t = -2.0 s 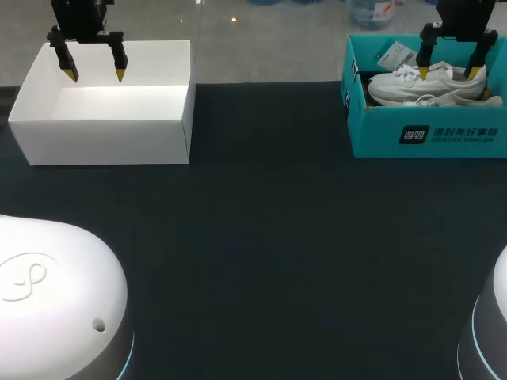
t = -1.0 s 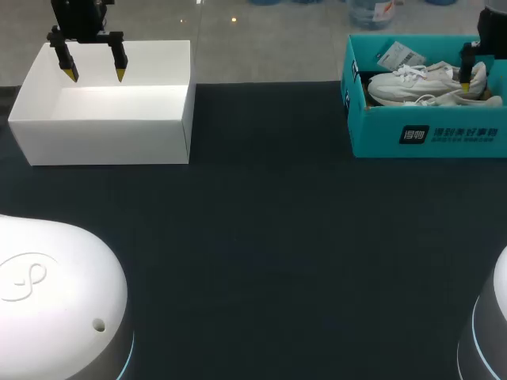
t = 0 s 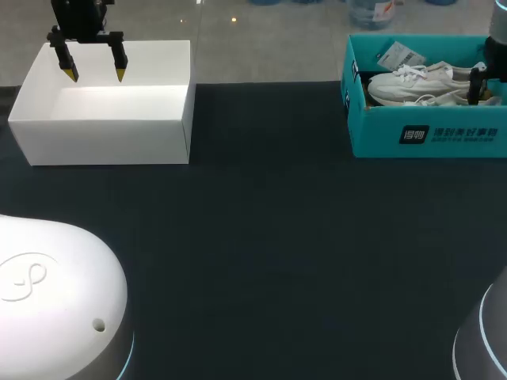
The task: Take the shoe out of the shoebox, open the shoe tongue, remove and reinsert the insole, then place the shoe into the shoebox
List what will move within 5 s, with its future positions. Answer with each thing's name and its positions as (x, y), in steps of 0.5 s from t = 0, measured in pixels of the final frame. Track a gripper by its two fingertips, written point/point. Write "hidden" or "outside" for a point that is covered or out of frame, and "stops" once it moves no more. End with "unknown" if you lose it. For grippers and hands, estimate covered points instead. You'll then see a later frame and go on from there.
white sneaker: (440, 117) (440, 117) (441, 117) (444, 106) (448, 82) (449, 59) (448, 52) (446, 53) (424, 69) (376, 96) (332, 123)
robot's right gripper: (476, 111)/outside (477, 122)/outside (493, 125)/(499, 124) (501, 116)/(505, 116) outside outside outside outside (492, 69)/(498, 68) (447, 92)/(453, 91) (402, 126)/(408, 126)

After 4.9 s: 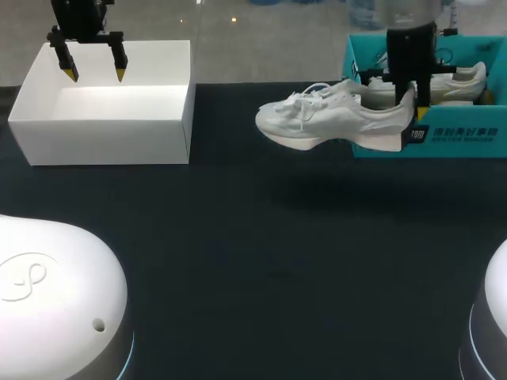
white sneaker: (338, 118) (309, 145) (280, 172) (278, 172) (276, 201) (282, 214) (286, 223) stops
robot's right gripper: (410, 119)/(417, 119) (366, 159)/(373, 159) (354, 177)/(361, 178) (353, 177)/(360, 177) (346, 208)/(352, 209) (350, 226)/(356, 227) (349, 231)/(360, 233) (333, 217)/(375, 221) (345, 205)/(390, 209) (344, 199)/(388, 195) (347, 203)/(381, 185)

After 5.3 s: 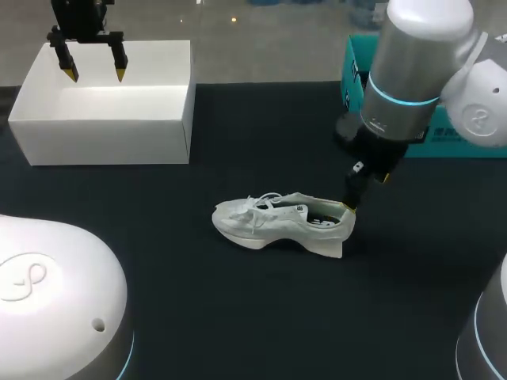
robot's right gripper: (352, 210)/(377, 183) (362, 211)/(369, 175) (388, 227)/(385, 187) (405, 248)/(394, 210) (406, 242)/(394, 205) (420, 241)/(412, 205) (427, 248)/(420, 212) (429, 249)/(419, 214) (429, 248)/(419, 213) (426, 244)/(419, 209) (404, 244)/(406, 211)

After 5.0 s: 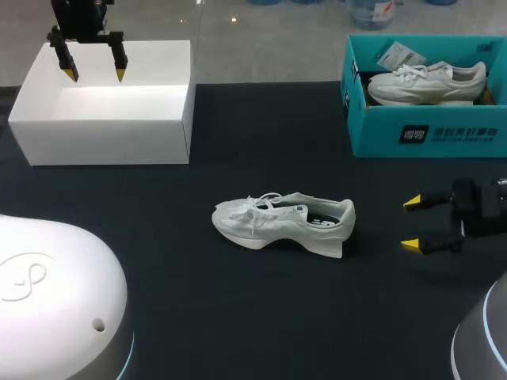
white sneaker: (285, 224) (285, 224) (285, 224) (285, 224) (282, 223) (280, 222) (279, 221) (279, 221) (281, 224) (287, 234) (291, 242)
robot's right gripper: (404, 244)/(406, 211) (377, 245)/(387, 212) (358, 247)/(369, 214) (349, 245)/(357, 212) (340, 245)/(348, 213) (336, 244)/(343, 213) (329, 246)/(336, 215) (322, 245)/(329, 214) (321, 246)/(326, 217) (335, 255)/(334, 224) (337, 263)/(334, 232)

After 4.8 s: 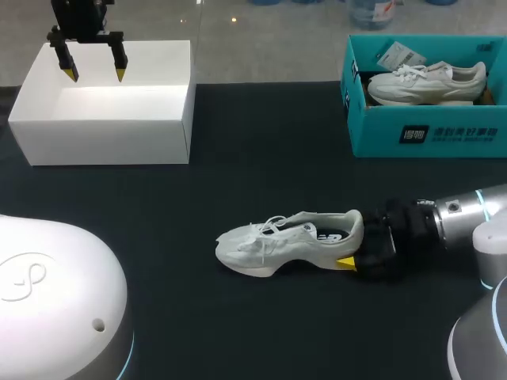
robot's left gripper: (79, 80)/(119, 80) (79, 80)/(119, 80) (79, 80)/(119, 80) (79, 80)/(119, 80) (74, 78)/(116, 77) (83, 95)/(127, 93) (133, 131)/(176, 134) (159, 159)/(202, 166) (159, 159)/(202, 166) (193, 181)/(235, 188) (238, 197)/(281, 205)

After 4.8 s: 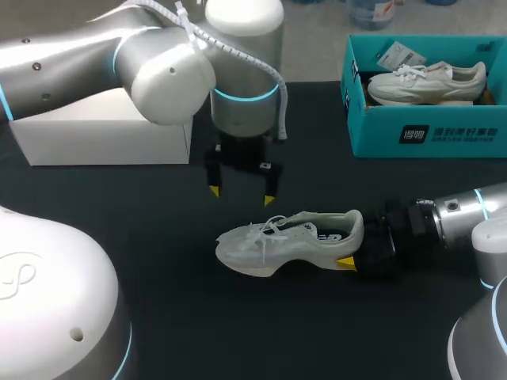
robot's left gripper: (222, 194)/(264, 201) (260, 201)/(303, 210) (285, 205)/(325, 218) (292, 208)/(330, 224) (284, 218)/(321, 233) (269, 220)/(307, 231) (261, 214)/(302, 222) (266, 222)/(287, 223) (274, 222)/(276, 222) (254, 220)/(256, 220) (224, 229)/(253, 228)

